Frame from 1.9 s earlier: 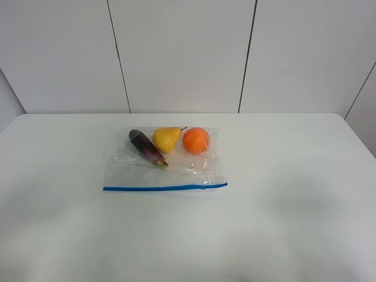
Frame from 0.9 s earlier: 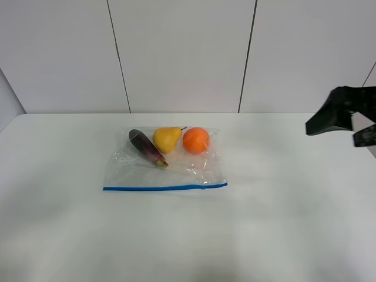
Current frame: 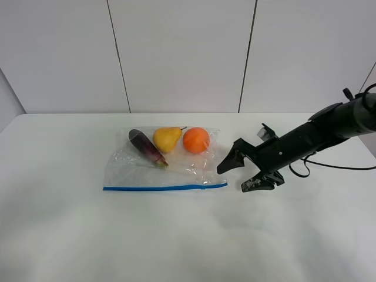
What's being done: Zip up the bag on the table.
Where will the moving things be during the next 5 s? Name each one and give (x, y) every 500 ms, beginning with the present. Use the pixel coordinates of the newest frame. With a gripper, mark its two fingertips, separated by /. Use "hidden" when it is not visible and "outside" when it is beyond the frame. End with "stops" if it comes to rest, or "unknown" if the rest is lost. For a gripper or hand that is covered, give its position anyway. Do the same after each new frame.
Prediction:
clear zip bag with blue zipper: (166, 160) (166, 160) (166, 160) (166, 160) (165, 160) (164, 160) (164, 160) (164, 160) (160, 144) (161, 137) (161, 135)
purple eggplant: (147, 148) (147, 148) (147, 148) (147, 148) (147, 148) (147, 147) (147, 147) (147, 147) (146, 137) (147, 134) (147, 133)
right gripper: (218, 172)/(242, 190) (209, 176)/(227, 189) (211, 177)/(226, 188) (207, 180)/(222, 190) (208, 183)/(216, 188) (211, 184)/(212, 186) (210, 185)/(212, 187) (209, 186)/(211, 187) (202, 158)/(204, 159) (199, 142)/(201, 144) (199, 137)/(200, 139)

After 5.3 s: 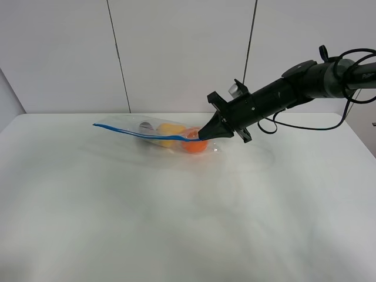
left gripper: outside outside (73, 61)/(90, 112) (154, 104)/(160, 147) (176, 114)/(183, 152) (184, 118)/(190, 149) (190, 126)/(192, 146) (190, 134)/(191, 142) (189, 137)/(190, 139) (170, 129)/(170, 131) (142, 118)/(143, 121)

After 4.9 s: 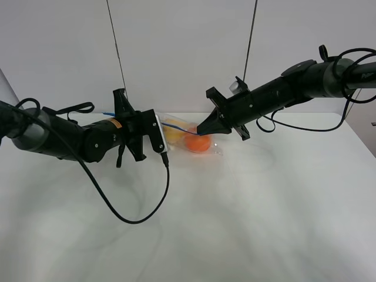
left gripper: (147, 119)/(147, 122) (119, 112)/(120, 115) (103, 109)/(104, 112) (91, 104)/(98, 117) (67, 100)/(85, 115) (40, 97)/(71, 106) (48, 101)/(75, 106) (65, 105)/(84, 107) (66, 99)/(87, 101) (47, 120)/(79, 121) (29, 141)/(71, 141)

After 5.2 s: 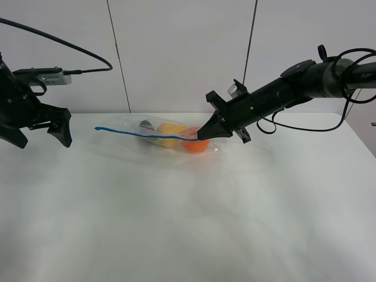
clear zip bag with blue zipper: (161, 135) (161, 135) (161, 135) (161, 135) (160, 136) (159, 140) (163, 152) (167, 160) stops
purple eggplant: (149, 132) (149, 132) (149, 132) (149, 132) (148, 133) (146, 135) (147, 143) (147, 149) stops
left gripper: (23, 148)/(68, 147) (6, 177)/(48, 177) (0, 226)/(20, 225) (0, 263)/(5, 261) outside outside outside outside outside outside outside
right gripper: (197, 137)/(199, 139) (197, 137)/(199, 139) (197, 137)/(199, 140) (197, 137)/(199, 140) (196, 137)/(203, 142) (193, 135)/(214, 150) (233, 127)/(263, 134) (276, 132)/(312, 131) (313, 172)/(349, 172) (340, 201)/(375, 201) outside

